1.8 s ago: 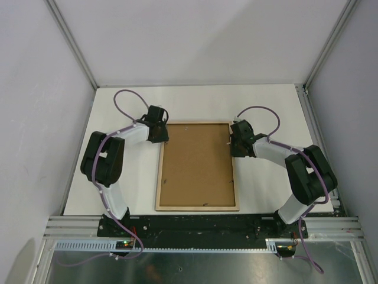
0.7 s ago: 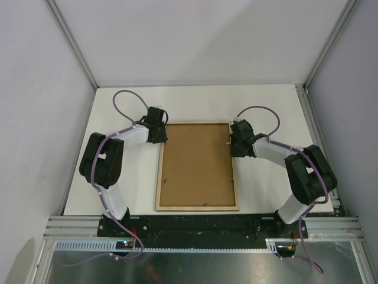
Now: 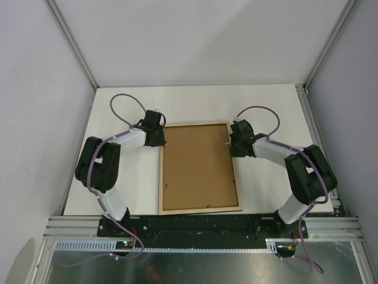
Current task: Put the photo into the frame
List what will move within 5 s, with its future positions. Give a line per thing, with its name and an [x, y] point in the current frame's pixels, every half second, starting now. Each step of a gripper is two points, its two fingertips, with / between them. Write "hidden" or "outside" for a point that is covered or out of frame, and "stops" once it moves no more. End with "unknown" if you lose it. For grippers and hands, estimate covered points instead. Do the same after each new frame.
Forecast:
picture frame with photo: [198, 166] [198, 166] [206, 152] [206, 151] [206, 151] [206, 152] [205, 152] [205, 152] [205, 152] [205, 150] [204, 136]
robot's left gripper: [161, 144]/[164, 144] [158, 147]/[167, 146] [161, 161]/[172, 161] [163, 165]/[174, 166] [166, 164]/[175, 164] [167, 164]/[174, 164] [168, 162]/[171, 162] [167, 163]/[169, 163] [167, 163]/[169, 163] [166, 162]/[168, 162] [168, 139]/[170, 139]
robot's right gripper: [233, 154]/[234, 154] [234, 154]/[235, 154] [242, 145]/[243, 145] [241, 145]/[242, 145] [241, 145]/[242, 145] [241, 145]/[242, 145] [241, 145]/[242, 145] [240, 145]/[241, 145] [240, 145]/[241, 145] [240, 145]/[241, 145] [236, 157]/[242, 159]

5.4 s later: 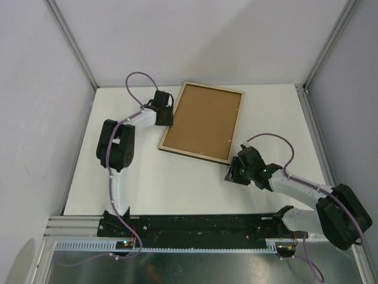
picture frame with photo: [204, 121] [204, 121] [204, 122] [205, 129] [207, 135] [208, 142] [206, 154] [204, 165] [204, 164] stops
robot's left gripper: [166, 124]/[171, 124] [154, 145]/[161, 138] [170, 156]/[175, 146] [176, 154]/[180, 148] [176, 148]/[177, 146] [160, 143]/[162, 143] stops
robot's right gripper: [226, 178]/[233, 179] [225, 161]/[232, 163] [233, 148]/[240, 151] [237, 149]/[244, 151] [242, 148]/[249, 150] [246, 147]/[253, 150] [248, 152]/[260, 155] [243, 164]/[255, 166] [244, 160]/[254, 161] [244, 153]/[255, 156] [246, 151]/[254, 153]

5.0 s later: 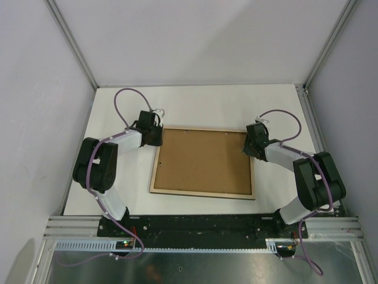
robot's left gripper: [160, 142]/[162, 143] [160, 143]/[162, 143] [160, 143]/[162, 143] [160, 143]/[162, 143] [157, 143]/[163, 144] [147, 157]/[161, 155] [151, 162]/[162, 160] [153, 165]/[161, 163] [153, 163]/[157, 162] stops

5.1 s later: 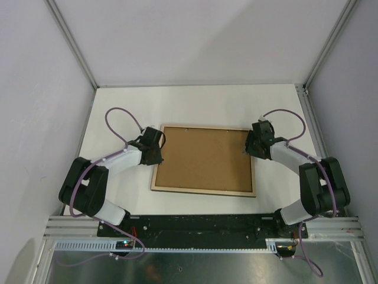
picture frame with photo: [205, 159] [209, 156] [211, 151] [211, 151] [212, 150] [213, 146] [211, 138] [207, 127] [206, 126] [213, 131] [216, 150]
robot's left gripper: [156, 162]/[159, 161] [161, 158]/[163, 158] [163, 153]/[165, 153] [163, 152]/[165, 152] [163, 152]/[165, 152] [156, 139]/[169, 137] [116, 90]/[134, 82] [123, 110]/[140, 103] [126, 114]/[142, 106] [137, 118]/[153, 112] [149, 126]/[164, 121]
robot's right gripper: [245, 151]/[255, 154] [213, 157]/[223, 153] [182, 187]/[190, 175] [175, 192]/[180, 178] [181, 175]/[185, 168] [184, 168]/[185, 165] [180, 150]/[182, 147] [184, 108]/[189, 105] [202, 82]/[207, 80] [238, 90]/[240, 91] [245, 115]/[246, 118]

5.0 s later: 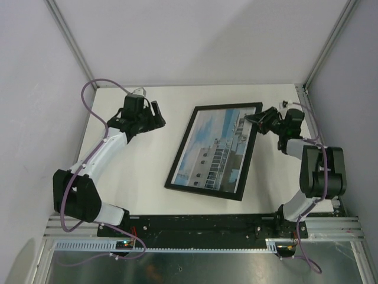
picture frame with photo: [216, 150] [213, 157] [212, 164] [213, 165] [213, 165] [213, 165] [213, 165] [214, 163] [216, 159] [210, 146] [203, 137]
robot's left gripper: [150, 126]/[164, 122] [146, 147]/[161, 138] [145, 175]/[155, 159] [151, 183]/[162, 167] [154, 182]/[165, 166] [157, 184]/[165, 174] [157, 188]/[157, 188] [160, 198]/[160, 198] [165, 180]/[165, 180] [158, 138]/[158, 138] [158, 125]/[158, 125]
robot's right gripper: [245, 116]/[246, 119] [242, 126]/[243, 129] [242, 139]/[246, 147] [246, 141]/[253, 151] [256, 136]/[265, 147] [262, 128]/[268, 135] [263, 126]/[267, 130] [258, 129]/[262, 132] [260, 131]/[263, 133] [258, 139]/[262, 141] [250, 142]/[253, 144]

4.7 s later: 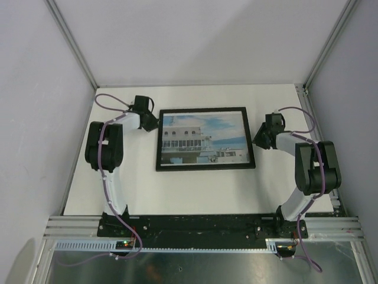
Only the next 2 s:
robot's left gripper: [158, 127]/[158, 127] [157, 126]/[157, 126] [156, 131]/[156, 131] [154, 123]/[154, 123] [153, 132]/[168, 129]
robot's right gripper: [252, 142]/[256, 144] [250, 142]/[253, 144] [249, 140]/[253, 142] [253, 136]/[260, 141] [237, 127]/[252, 130]

